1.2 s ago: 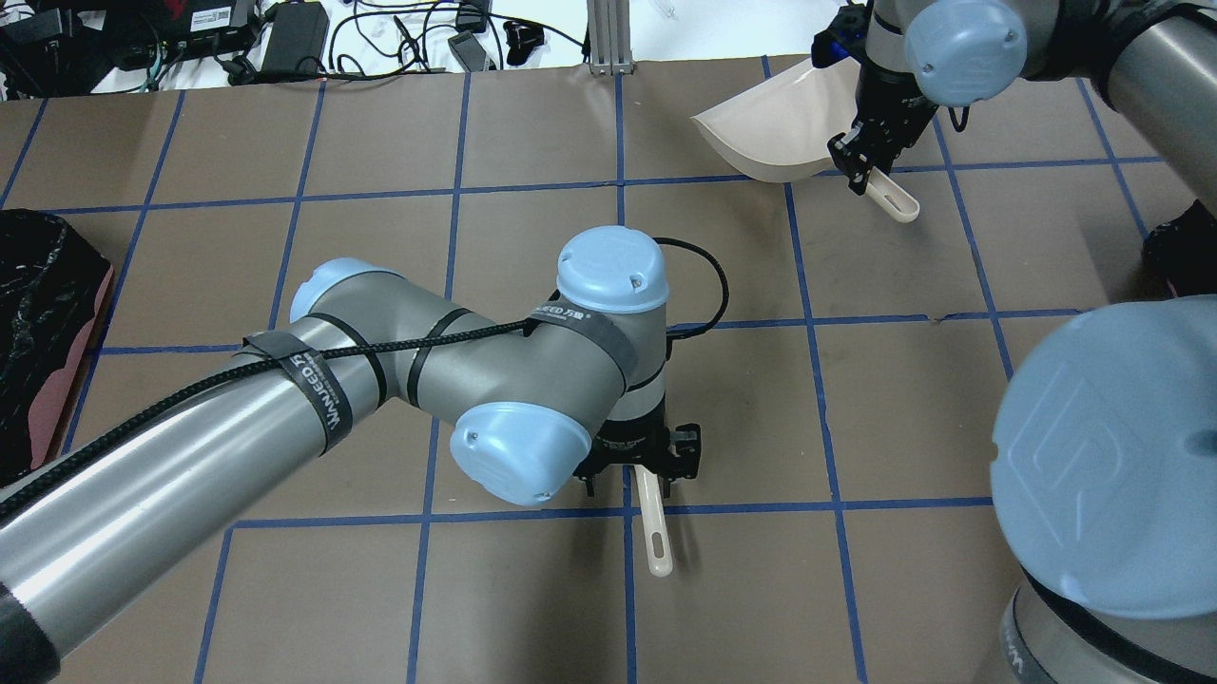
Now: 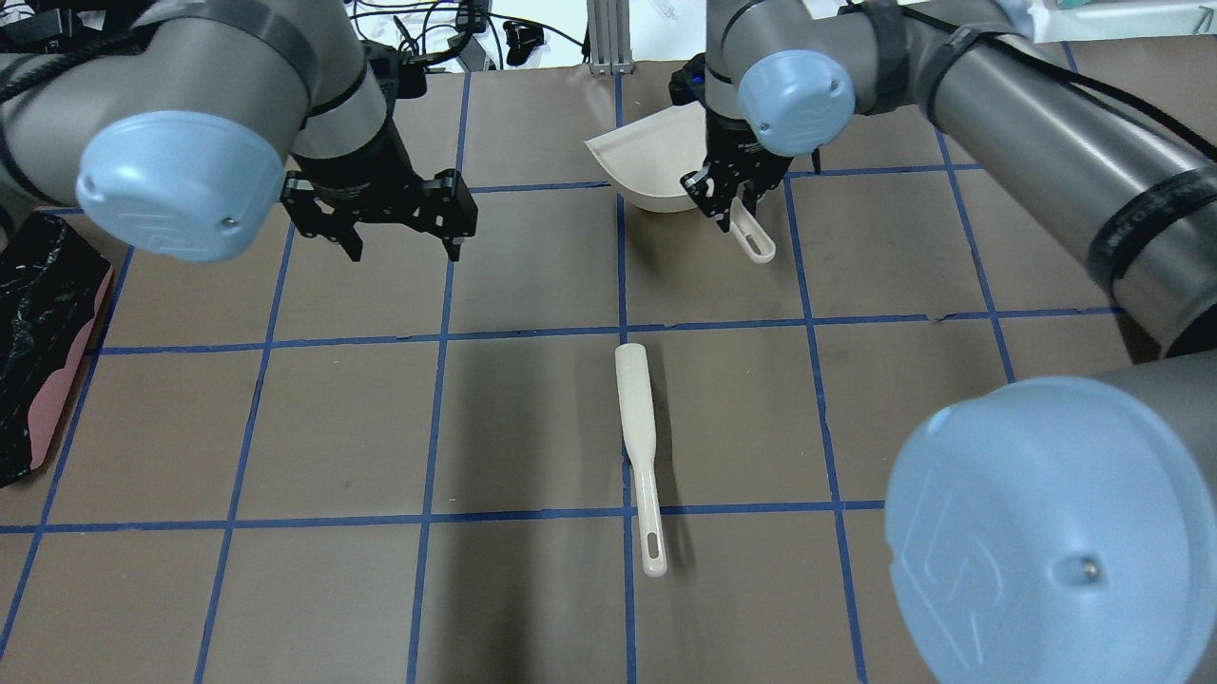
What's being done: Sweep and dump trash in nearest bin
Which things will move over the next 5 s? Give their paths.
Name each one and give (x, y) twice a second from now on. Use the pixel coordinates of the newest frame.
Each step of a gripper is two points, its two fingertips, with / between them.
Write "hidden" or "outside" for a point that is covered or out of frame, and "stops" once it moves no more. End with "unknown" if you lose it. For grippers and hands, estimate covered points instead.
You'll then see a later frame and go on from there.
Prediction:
white dustpan: (671, 163) (626, 205) (620, 214) (618, 230) (620, 232) stops
robot's left gripper: (329, 249)/(421, 250) (297, 242)/(390, 252) (288, 246)/(381, 258) (292, 258)/(386, 268) (291, 260)/(385, 270) (291, 261)/(386, 271) (293, 261)/(387, 271) (295, 263)/(389, 272) (312, 264)/(405, 271) (284, 235)/(379, 243) (217, 215)/(316, 225)
robot's right gripper: (689, 251)/(712, 242) (652, 269)/(676, 264) (644, 277)/(668, 272) (631, 291)/(655, 286) (629, 296)/(653, 291) (629, 297)/(653, 293) (628, 298)/(652, 294) (626, 299)/(652, 295) (614, 292)/(665, 286) (634, 239)/(700, 235) (714, 165)/(799, 168)

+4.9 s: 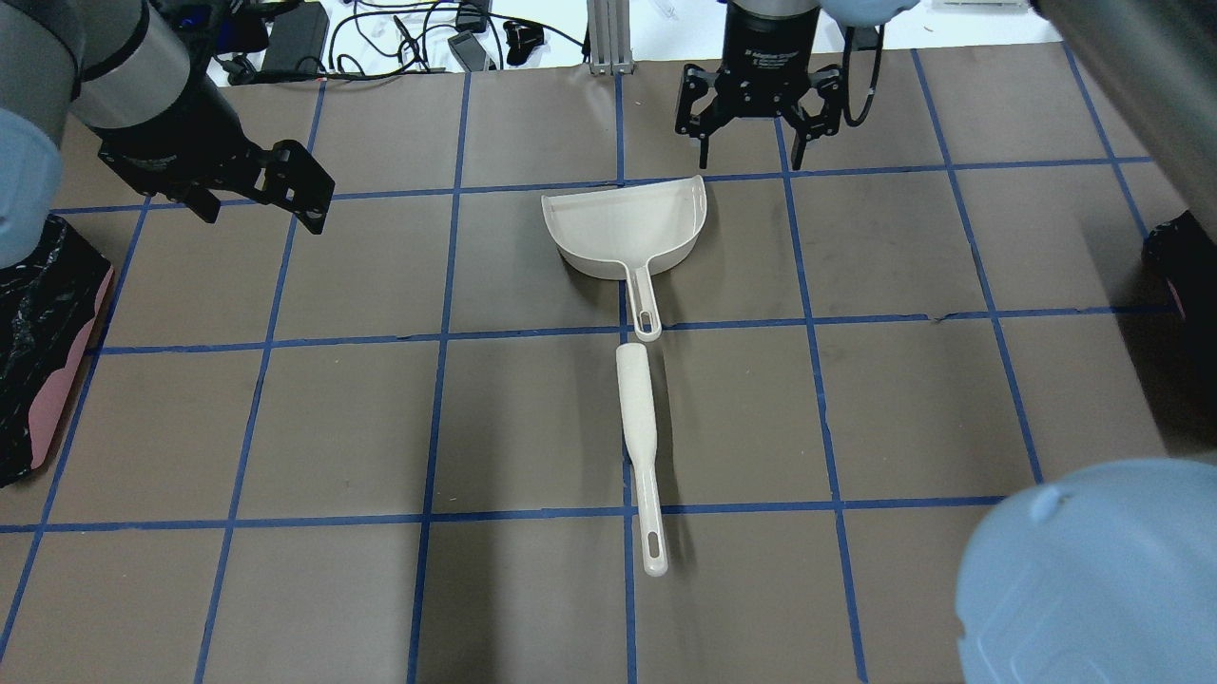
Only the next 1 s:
robot's right gripper: (703, 170)/(787, 172) (793, 166)/(890, 171) (827, 174)/(931, 179)

